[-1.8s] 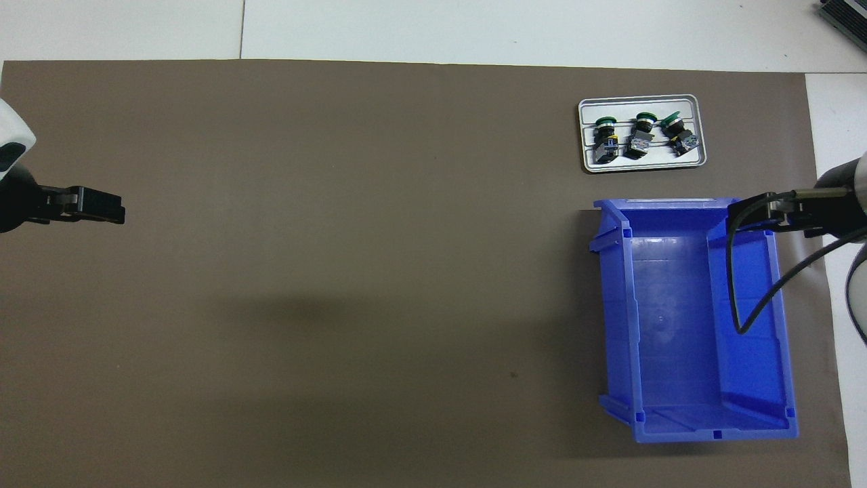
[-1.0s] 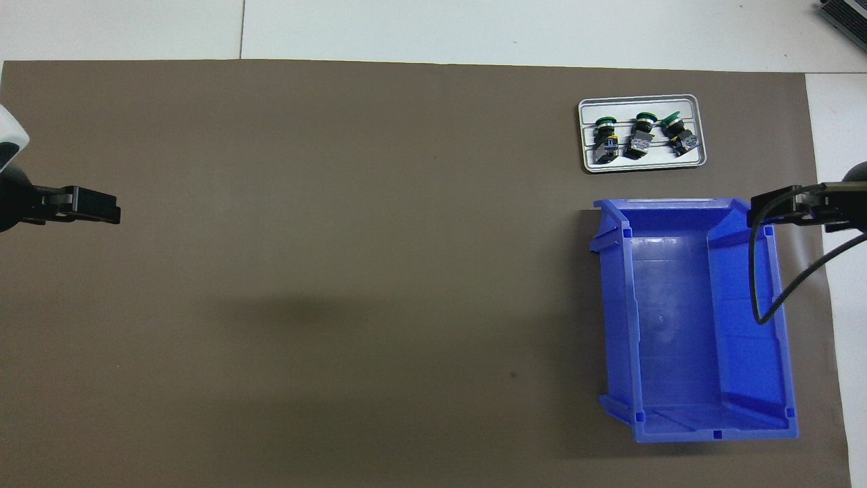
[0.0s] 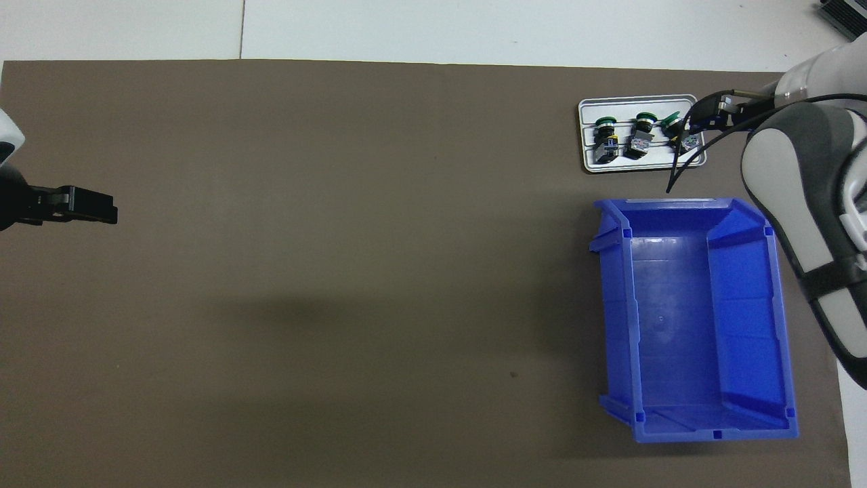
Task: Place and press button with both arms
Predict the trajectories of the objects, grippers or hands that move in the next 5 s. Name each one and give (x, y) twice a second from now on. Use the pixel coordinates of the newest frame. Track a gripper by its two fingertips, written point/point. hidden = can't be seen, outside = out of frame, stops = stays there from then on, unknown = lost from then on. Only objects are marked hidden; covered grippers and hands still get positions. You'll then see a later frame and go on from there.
green push button: (639, 136) (639, 136) (639, 136) (639, 136) (639, 136) (650, 125) (608, 121) hidden hidden hidden (381, 262)
robot's right gripper: (744, 136)/(691, 124) (706, 117)/(661, 104) (678, 132)/(636, 118) (668, 140)/(628, 126) (650, 141)/(629, 134) (663, 125)/(645, 117) (617, 123)/(601, 107) (510, 152)/(500, 131) (416, 216)/(411, 194) (381, 253)/(379, 232) (377, 274)/(375, 253)

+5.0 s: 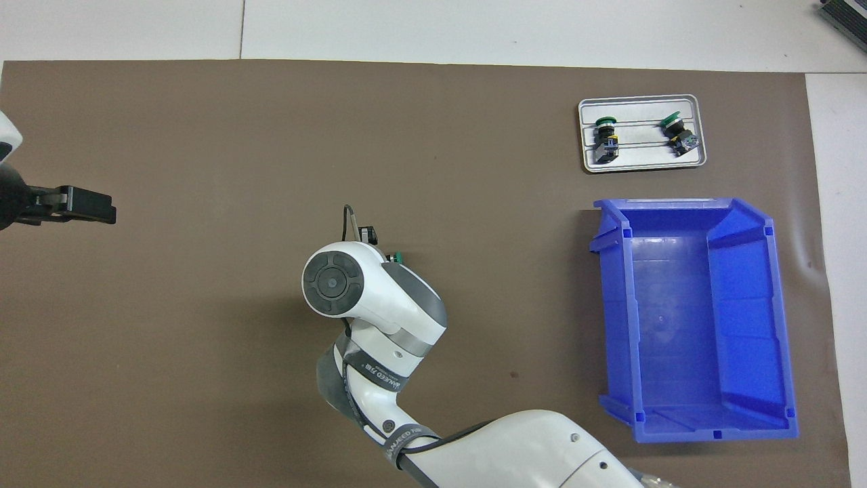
robot's left gripper: (106, 214)/(34, 216) (106, 214)/(34, 216) (123, 215)/(52, 215) (213, 229)/(153, 213) (302, 249)/(257, 215) (377, 271)/(345, 226) (373, 281)/(348, 235) (388, 286)/(367, 239) (388, 265)/(372, 218) (381, 261)/(370, 213) (394, 286)/(383, 240)
robot's right gripper: (377, 274)/(375, 253) (387, 274)/(385, 225) (454, 236)/(448, 181) (559, 211)/(541, 154) (696, 223)/(646, 177) (787, 223)/(718, 197) (820, 217)/(745, 206) (809, 226)/(735, 218) stops

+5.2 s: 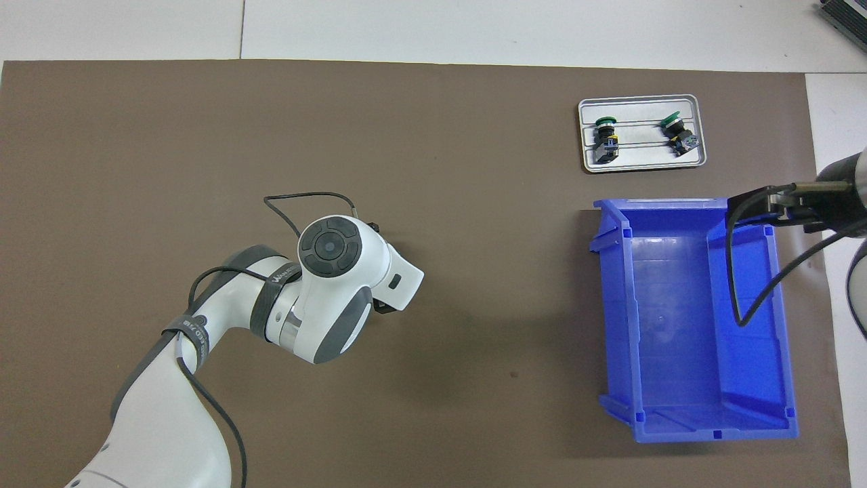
green push button: hidden (381, 266) (381, 266) hidden hidden hidden (335, 195) (306, 203) (307, 222) (332, 235) (351, 249)
robot's left gripper: (391, 292)/(380, 246) (392, 289)/(380, 244) (401, 292)/(388, 247) (401, 288)/(391, 252) (398, 269)/(392, 251) (393, 239)/(384, 221) (359, 203)/(348, 187) (311, 207)/(304, 191) (317, 228)/(312, 210) (342, 239)/(335, 221) (363, 253)/(356, 234)

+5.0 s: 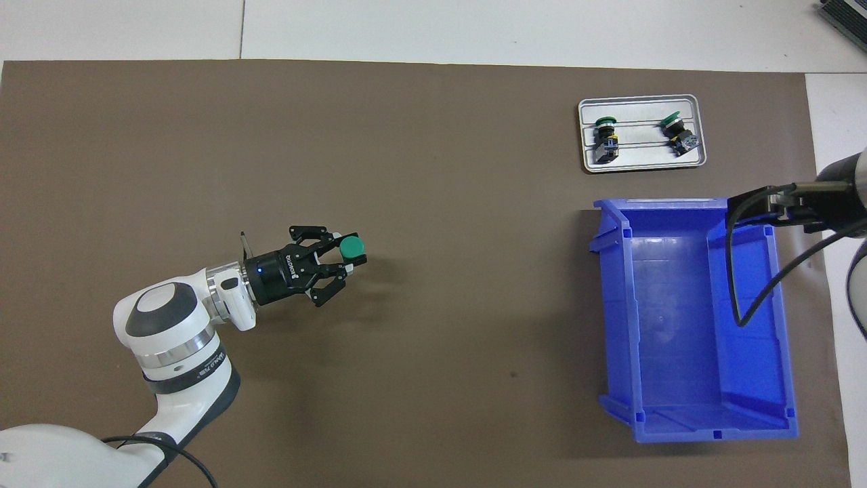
green push button: (352, 249) (352, 244) (358, 230) (367, 257) (368, 271) stops
robot's left gripper: (363, 253)/(356, 234) (361, 250)/(354, 231) (369, 229)/(361, 212) (378, 264)/(372, 245) (378, 276)/(372, 256) (378, 287)/(367, 251) (375, 292)/(360, 247) (352, 271)/(335, 229) (332, 221)/(319, 183) (313, 152)/(312, 127) (288, 90)/(289, 87)

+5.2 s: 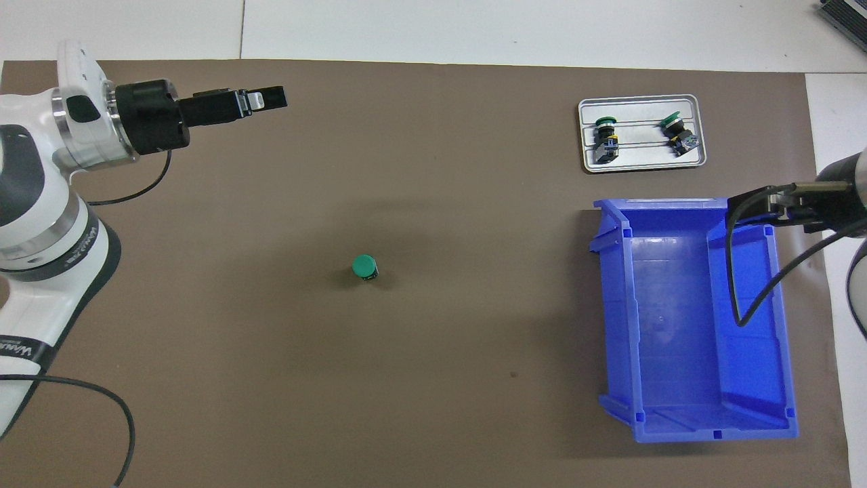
robot's left gripper: (281, 93)/(278, 92) (289, 168)/(254, 164) (339, 211)/(284, 206) (354, 246)/(337, 245) (353, 255)/(353, 255) (362, 263)/(362, 263) (363, 262)/(363, 262) (365, 262)/(365, 262) (330, 233)/(330, 233) (159, 199)/(159, 199) (129, 207)/(96, 206)
robot's right gripper: (805, 224)/(731, 221) (805, 224)/(731, 221) (805, 224)/(731, 221) (805, 224)/(731, 221) (805, 224)/(731, 221) (805, 224)/(731, 221) (805, 224)/(731, 221) (805, 224)/(731, 221) (803, 224)/(729, 221) (740, 220)/(669, 222) (614, 233)/(550, 230)

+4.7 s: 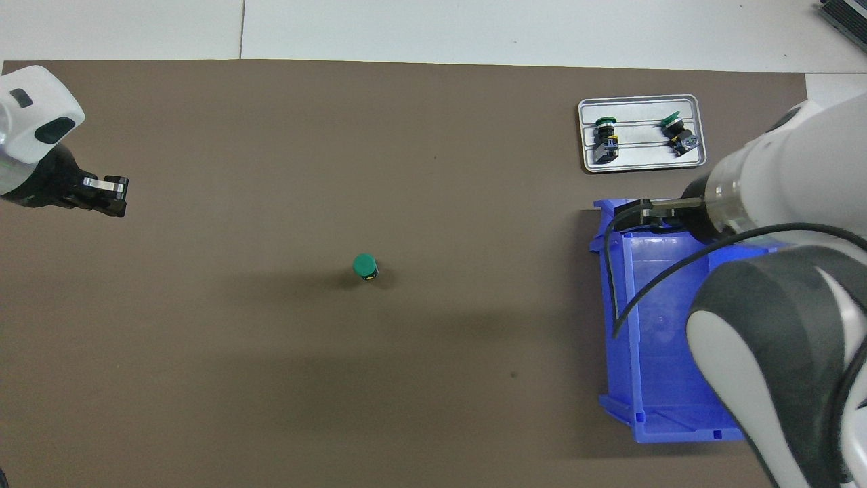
robot's left gripper: (117, 208)/(110, 208) (134, 202)/(82, 198) (136, 197)/(74, 193) (145, 199)/(75, 194) (155, 202)/(87, 197) (141, 210)/(70, 204) (135, 216)/(60, 209) (134, 203)/(60, 205) (129, 209)/(55, 213) stops
robot's right gripper: (690, 226)/(621, 226) (545, 246)/(486, 242) (453, 258)/(400, 252) (397, 261)/(351, 253) (383, 260)/(343, 245) (389, 271)/(355, 249) (384, 270)/(355, 245) (380, 269)/(358, 249) (376, 272)/(355, 253) (374, 270)/(358, 255) (390, 252)/(371, 237)

